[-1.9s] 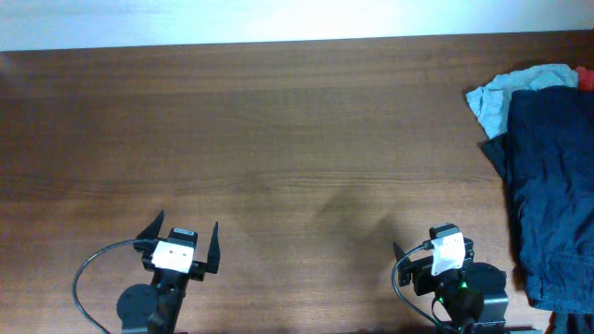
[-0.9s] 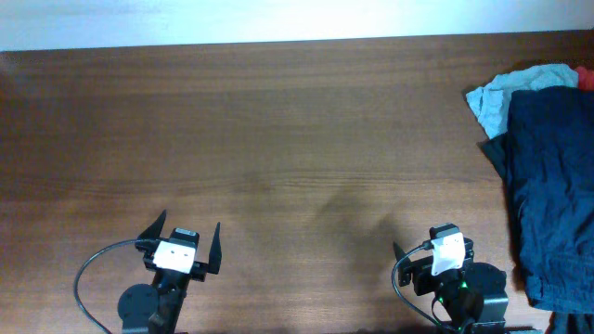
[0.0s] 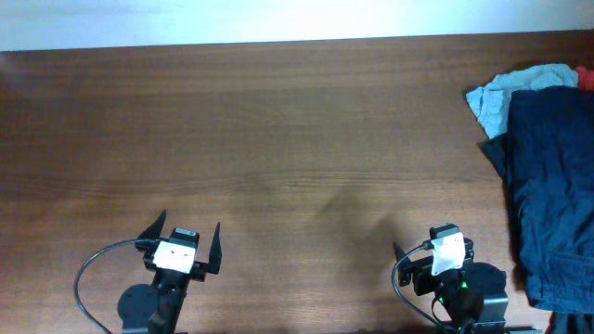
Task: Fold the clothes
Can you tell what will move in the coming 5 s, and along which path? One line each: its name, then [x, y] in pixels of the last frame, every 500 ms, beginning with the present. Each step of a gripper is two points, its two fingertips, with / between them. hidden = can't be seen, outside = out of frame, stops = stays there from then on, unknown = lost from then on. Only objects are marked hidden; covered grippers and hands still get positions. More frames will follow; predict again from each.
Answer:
robot's left gripper: [165, 213]/[215, 224] [165, 213]/[215, 224] [165, 213]/[215, 224] [165, 213]/[215, 224] [160, 208]/[213, 218] [189, 208]/[237, 233] [165, 143]/[218, 160] [166, 125]/[218, 139] [170, 131]/[219, 143] [170, 126]/[219, 137] [170, 125]/[219, 137]
robot's right gripper: [395, 244]/[438, 231] [395, 244]/[438, 231] [395, 244]/[438, 231] [395, 244]/[438, 231] [391, 245]/[432, 230] [377, 236]/[415, 210] [401, 181]/[446, 176] [439, 173]/[484, 194] [517, 225]/[553, 264] [515, 239]/[551, 274] [514, 242]/[540, 269]

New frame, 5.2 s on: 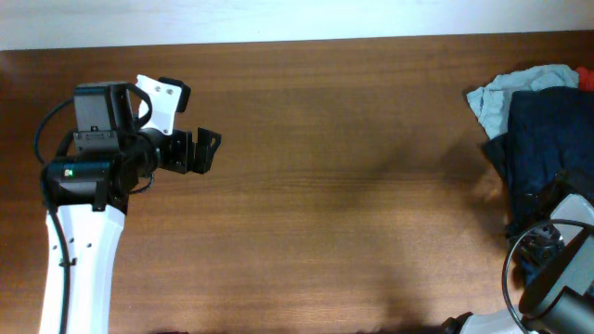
navy blue shorts: [555, 195] [488, 180] [391, 159] [360, 158] [360, 158] [360, 158] [360, 158] [360, 158] [339, 159] [318, 161] [297, 162]
robot's left gripper: [170, 125]/[219, 137] [170, 123]/[219, 135] [170, 123]/[219, 135] [183, 133]/[224, 141] [247, 165]/[269, 169] [246, 166]/[266, 172] [254, 165]/[273, 171] [261, 170]/[265, 171] [253, 106]/[253, 106] [236, 163]/[236, 163] [292, 217]/[292, 217]
robot's right gripper: [519, 249]/[532, 262] [464, 210]/[464, 211] [304, 152]/[316, 156] [314, 153]/[334, 157] [320, 175]/[341, 178] [322, 181]/[344, 184] [324, 183]/[347, 186] [325, 186]/[349, 190] [358, 166]/[381, 173] [387, 153]/[407, 163] [387, 151]/[407, 161]

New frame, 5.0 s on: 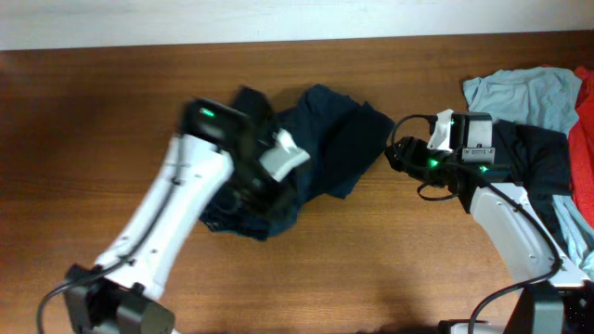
navy blue shorts: [297, 162] [284, 202] [284, 202] [284, 202] [287, 203] [300, 205] [314, 208] [316, 206] [300, 198] [293, 195] [293, 195]
robot's left gripper: [292, 217]/[292, 217] [309, 267]/[322, 285] [235, 141]/[265, 148] [183, 127]/[213, 122] [181, 126]/[215, 120] [181, 122]/[221, 119] [252, 126]/[282, 142] [272, 142]/[278, 146] [205, 148]/[205, 148] [189, 130]/[204, 130] [183, 91]/[202, 92]
robot's right gripper: [387, 151]/[407, 161] [386, 151]/[407, 161] [337, 150]/[359, 152] [307, 175]/[326, 175] [368, 178]/[368, 178] [416, 211]/[417, 211] [416, 209]/[416, 209] [416, 209]/[416, 209] [438, 207]/[453, 216] [412, 155]/[439, 166] [381, 158]/[390, 159]

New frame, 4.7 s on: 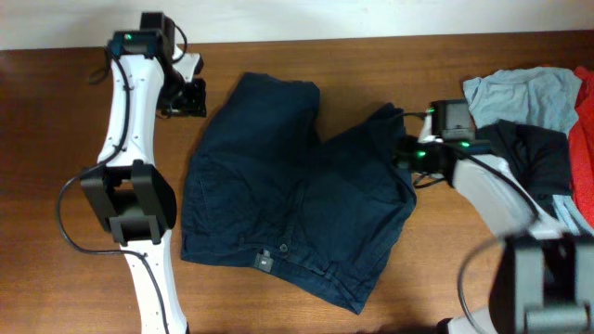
navy blue shorts: [293, 195] [293, 195] [297, 193] [300, 192] [300, 192] [276, 181] [252, 173] [246, 173] [251, 173] [255, 174] [257, 176]
robot's left gripper: [188, 111]/[203, 111] [183, 93]/[202, 93] [185, 96]/[206, 96] [166, 79]/[190, 81] [204, 188]/[204, 188] [205, 209]/[205, 209] [125, 106]/[131, 102] [188, 144]/[203, 138] [228, 239]/[241, 235] [236, 253]/[249, 248] [236, 253]/[249, 248]
robot's right gripper: [389, 154]/[413, 161] [406, 157]/[406, 157] [451, 159]/[475, 170] [410, 163]/[435, 172] [395, 166]/[422, 173] [395, 164]/[422, 171] [394, 148]/[422, 154] [364, 144]/[381, 144] [372, 127]/[372, 127] [411, 143]/[434, 145] [377, 133]/[396, 136]

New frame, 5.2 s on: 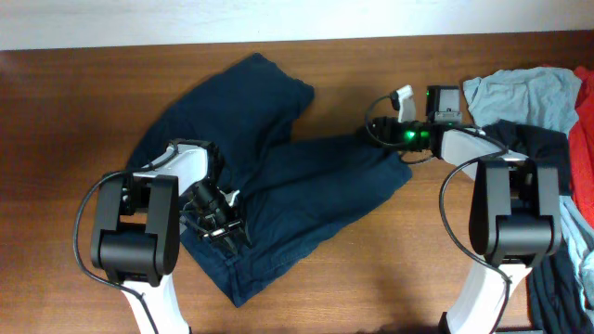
navy blue shorts: [257, 176] [257, 176] [257, 176] [257, 174] [257, 174] [257, 174] [255, 172] [254, 169] [251, 169] [251, 169] [248, 191]
robot's left gripper: [237, 253]/[249, 248] [237, 252]/[249, 247] [237, 252]/[249, 247] [237, 252]/[250, 247] [237, 252]/[250, 247] [237, 252]/[250, 247] [237, 252]/[250, 246] [238, 245]/[250, 240] [225, 217]/[242, 214] [240, 278]/[246, 276] [222, 303]/[222, 303]
robot's right gripper: [357, 131]/[371, 134] [363, 85]/[369, 85] [374, 146]/[383, 154] [349, 111]/[359, 108] [381, 100]/[387, 108] [346, 136]/[360, 139] [389, 100]/[398, 105] [393, 173]/[407, 186] [376, 163]/[382, 165] [382, 168]/[394, 173] [389, 166]/[409, 175]

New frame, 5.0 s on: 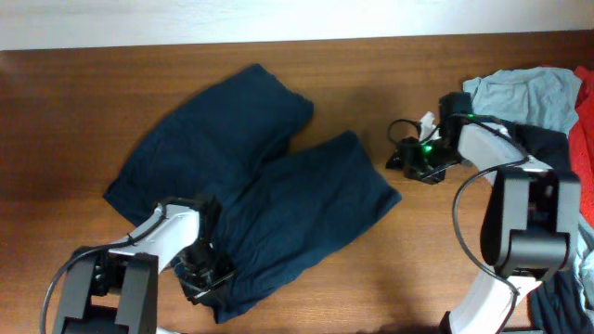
navy blue shorts: [248, 191] [245, 198] [244, 200] [245, 200] [246, 200] [247, 200] [254, 197] [288, 182] [316, 170] stops
robot's left gripper: [222, 303]/[222, 303] [206, 293]/[223, 284] [193, 196]/[222, 187] [191, 194]/[221, 186] [191, 194]/[222, 185] [189, 192]/[224, 182] [190, 194]/[225, 184] [190, 194]/[225, 184] [189, 191]/[228, 182] [208, 189]/[234, 185] [219, 182]/[236, 181]
robot's right gripper: [389, 166]/[409, 175] [342, 135]/[353, 134] [293, 114]/[303, 113] [290, 106]/[302, 107] [349, 109]/[360, 110] [308, 104]/[324, 99] [282, 121]/[296, 113] [348, 105]/[351, 104] [376, 114]/[392, 117] [381, 86]/[400, 90] [389, 114]/[411, 118]

